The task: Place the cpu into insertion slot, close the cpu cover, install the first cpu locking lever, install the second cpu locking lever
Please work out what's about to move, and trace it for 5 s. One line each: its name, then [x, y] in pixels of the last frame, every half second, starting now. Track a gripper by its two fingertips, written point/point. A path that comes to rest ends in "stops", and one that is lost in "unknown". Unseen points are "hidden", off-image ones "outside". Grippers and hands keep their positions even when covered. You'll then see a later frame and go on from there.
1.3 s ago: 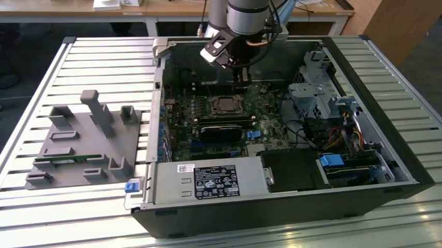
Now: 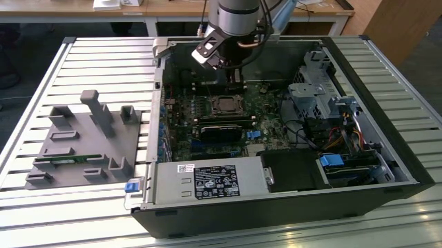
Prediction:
metal cpu socket cover: [226, 94] [226, 95] [226, 97] [226, 99] [226, 100] [226, 102] stops
gripper: [230, 98]/[230, 98] [228, 99]/[228, 98] [228, 101]/[228, 100] [227, 103]/[227, 102] [225, 104]/[225, 104] [224, 105]/[224, 105] [223, 106]/[223, 105] stops

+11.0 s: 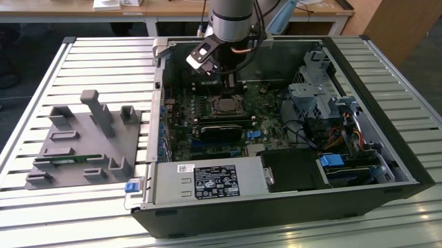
gripper: [225, 102]/[225, 101] [226, 100]/[225, 100] [226, 97]/[226, 97] [226, 94]/[226, 93] [226, 91]/[226, 91] stops

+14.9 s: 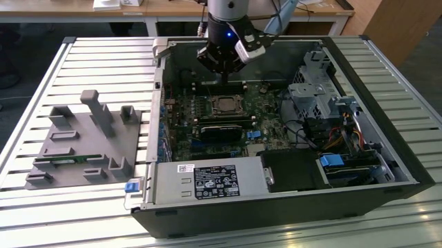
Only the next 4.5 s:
gripper: [223, 88]/[223, 88] [218, 88]/[218, 88] [215, 89]/[214, 89] [214, 89]/[213, 89] [213, 89]/[213, 89] [213, 89]/[212, 89] [212, 89]/[211, 89] stops

